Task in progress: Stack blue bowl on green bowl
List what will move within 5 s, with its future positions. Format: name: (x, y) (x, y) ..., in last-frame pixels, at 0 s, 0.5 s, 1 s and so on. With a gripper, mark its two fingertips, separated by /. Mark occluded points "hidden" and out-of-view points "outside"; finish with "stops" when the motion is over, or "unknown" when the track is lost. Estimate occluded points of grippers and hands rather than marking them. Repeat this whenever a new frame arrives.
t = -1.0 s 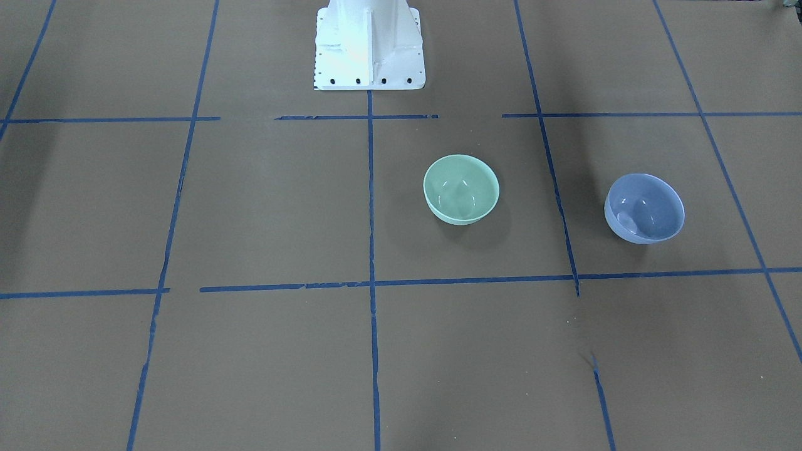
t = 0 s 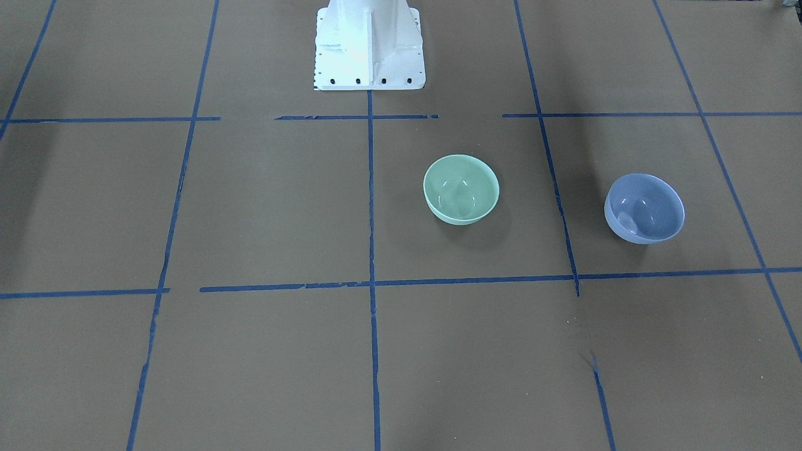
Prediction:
blue bowl: (644, 209) (644, 209) (644, 209) (644, 209) (641, 205) (633, 192) (603, 170) (540, 173) (476, 176) (464, 181) (465, 185)
black robot gripper: outside outside (706, 187)/(749, 186) (676, 195)/(716, 193) (672, 196)/(692, 195) (665, 186)/(671, 186) (638, 162)/(643, 162) (573, 163)/(578, 163) (508, 164)/(513, 164) (494, 169)/(499, 169) (494, 174)/(499, 174)

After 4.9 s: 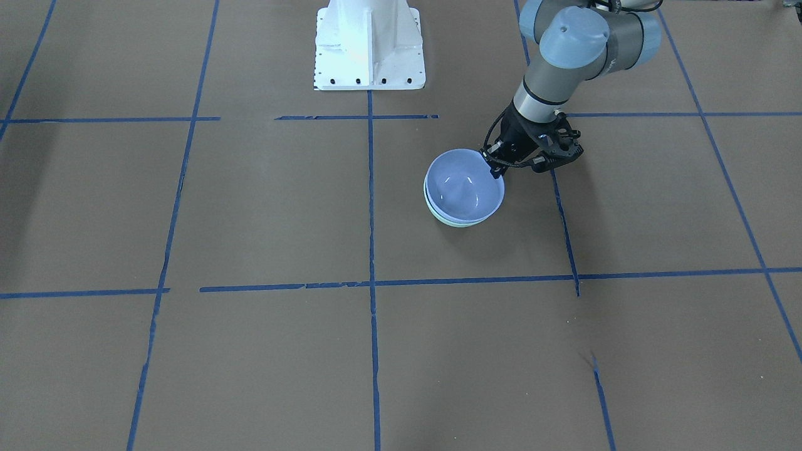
black robot gripper: (494, 174)/(499, 174) (495, 174)/(500, 173) (504, 165)/(527, 163) (514, 155)/(556, 152) (674, 149)/(725, 156) outside outside outside outside outside outside

